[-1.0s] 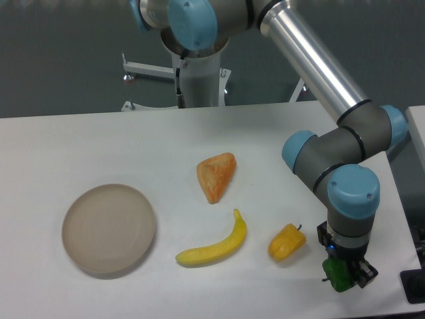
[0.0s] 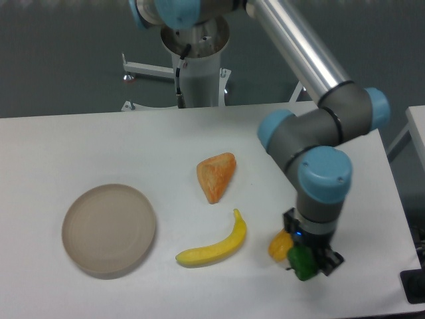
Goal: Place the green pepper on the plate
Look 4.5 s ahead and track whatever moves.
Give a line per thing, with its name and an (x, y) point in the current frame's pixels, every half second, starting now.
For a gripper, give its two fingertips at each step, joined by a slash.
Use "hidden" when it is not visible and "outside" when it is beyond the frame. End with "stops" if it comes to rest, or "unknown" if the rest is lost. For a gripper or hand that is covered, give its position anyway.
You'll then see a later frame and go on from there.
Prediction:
green pepper: (306, 261) (227, 249) (159, 240) (115, 234) (111, 227) stops
gripper: (326, 271)/(309, 252) (233, 246)/(216, 232) (163, 243)/(144, 231) (121, 234)/(102, 223) (120, 229)/(102, 219) (120, 226)/(102, 216) (123, 227)/(98, 213) (125, 227)/(94, 208) (173, 218)/(142, 198) (246, 211)/(215, 188)

